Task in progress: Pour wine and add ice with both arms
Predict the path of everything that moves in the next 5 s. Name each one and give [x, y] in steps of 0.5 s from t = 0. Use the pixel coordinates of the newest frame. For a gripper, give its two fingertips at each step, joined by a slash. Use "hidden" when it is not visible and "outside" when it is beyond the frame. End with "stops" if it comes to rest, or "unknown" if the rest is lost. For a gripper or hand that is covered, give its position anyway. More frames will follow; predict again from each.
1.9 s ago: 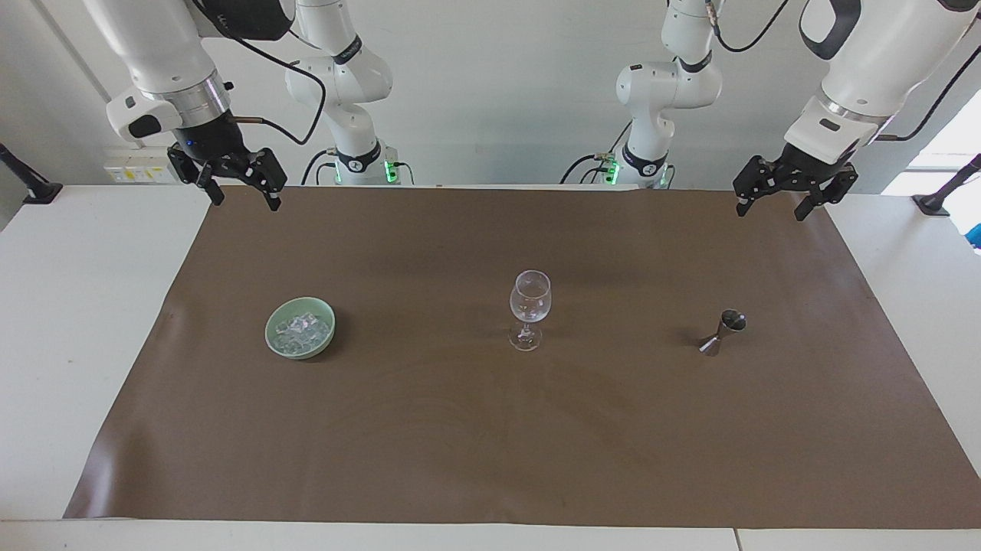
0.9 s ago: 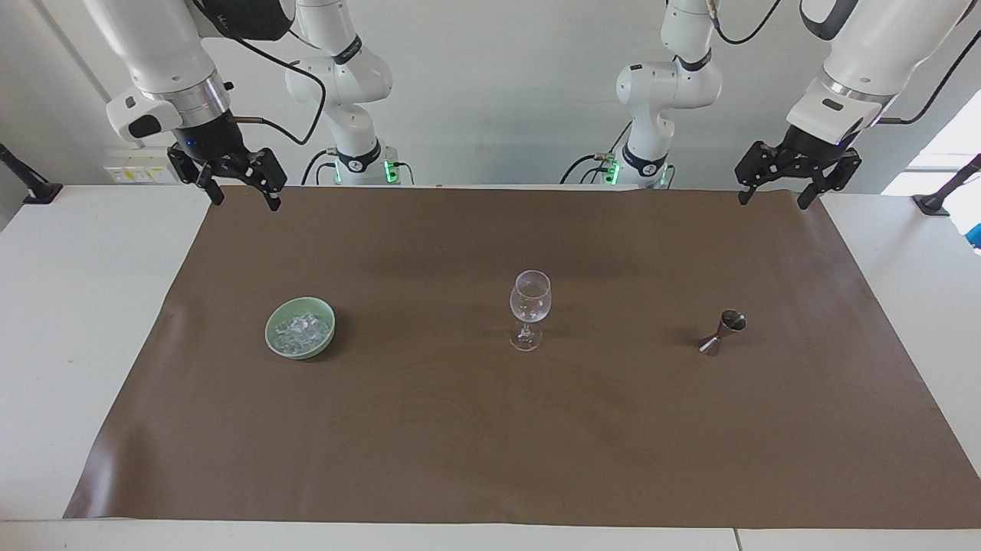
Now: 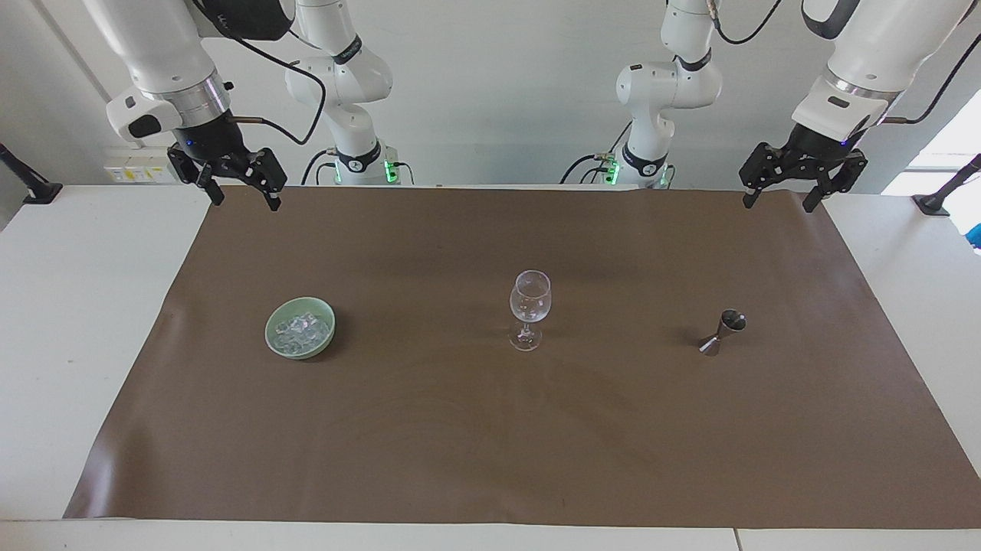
robot's left gripper: [750, 205]/[806, 208] [750, 209]/[806, 213] [757, 240]/[813, 244] [761, 284]/[819, 287] [766, 323]/[822, 325] [782, 340]/[835, 341] [790, 349]/[831, 343] [789, 355]/[819, 340] [799, 353]/[817, 333] [791, 346]/[799, 322] [789, 341]/[785, 309]

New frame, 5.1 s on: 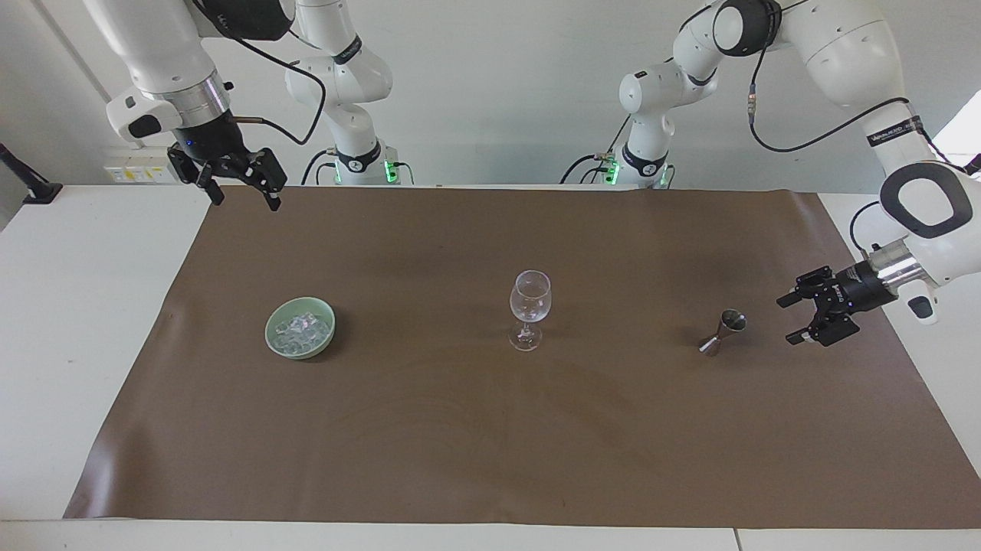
robot's left gripper: [791, 340]/[782, 306] [790, 338]/[770, 303] [770, 337]/[745, 301] [762, 332]/[733, 298] [762, 332]/[732, 298] [766, 324]/[737, 290] [751, 335]/[724, 300] [750, 350]/[721, 315] [731, 357]/[704, 323] stops

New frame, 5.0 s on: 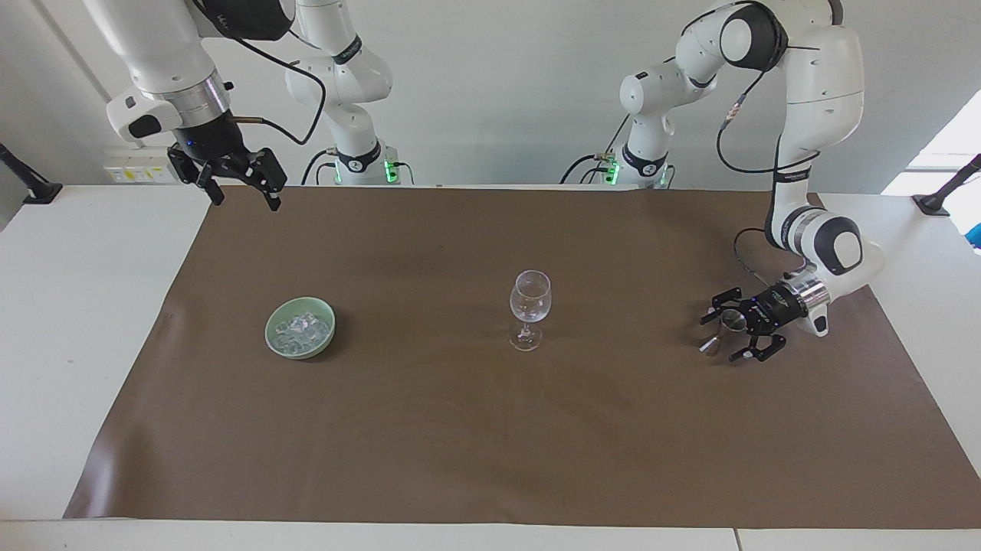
robot's left gripper: [731, 359]/[704, 325] [740, 354]/[712, 321] [739, 354]/[711, 320] [743, 356]/[713, 322] [742, 356]/[711, 323] [739, 356]/[709, 323] [738, 356]/[709, 325] [738, 357]/[709, 327] [735, 355]/[711, 331] [727, 348]/[719, 341] [731, 349]/[723, 342]

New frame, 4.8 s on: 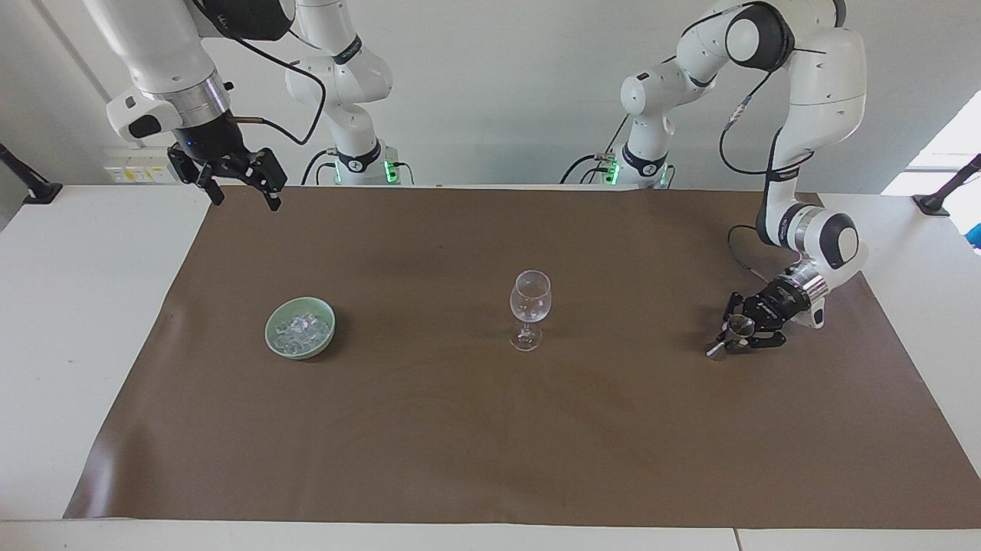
metal jigger: [730, 337] [736, 340] [723, 340] [710, 340] [691, 340] [682, 342] [655, 334] [634, 310] [598, 301] [587, 299] [571, 296]
robot's left gripper: [728, 348]/[721, 341] [735, 351]/[727, 343] [722, 351]/[715, 343] [708, 351]/[701, 343] [686, 354]/[680, 345] [681, 356]/[674, 347] [651, 348]/[644, 339] [634, 323]/[628, 315] [599, 316]/[593, 307] [585, 313]/[580, 305] [569, 310]/[564, 303]

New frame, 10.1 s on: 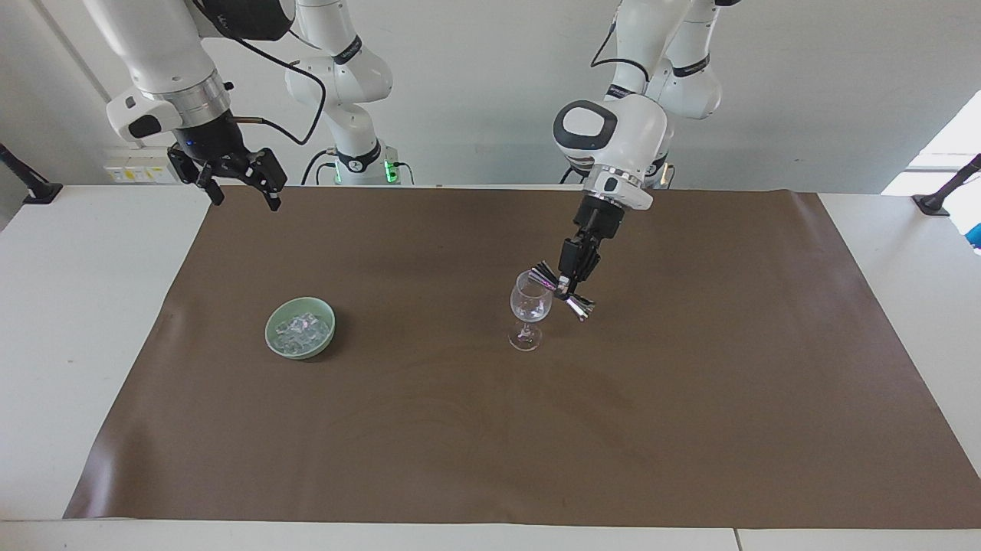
metal jigger: [561, 289] [555, 286] [553, 279] [555, 280] [565, 287] [598, 306] [627, 318] [642, 320] [661, 317] [692, 302] [708, 295]
robot's left gripper: [560, 298]/[564, 299] [551, 289]/[556, 291] [554, 287]/[558, 289] [554, 287]/[558, 289] [566, 296]/[565, 296] [600, 316]/[597, 315] [636, 331]/[631, 328] [650, 333]/[644, 329] [661, 330]/[655, 325] [692, 313]/[686, 307] [712, 311]/[706, 303]

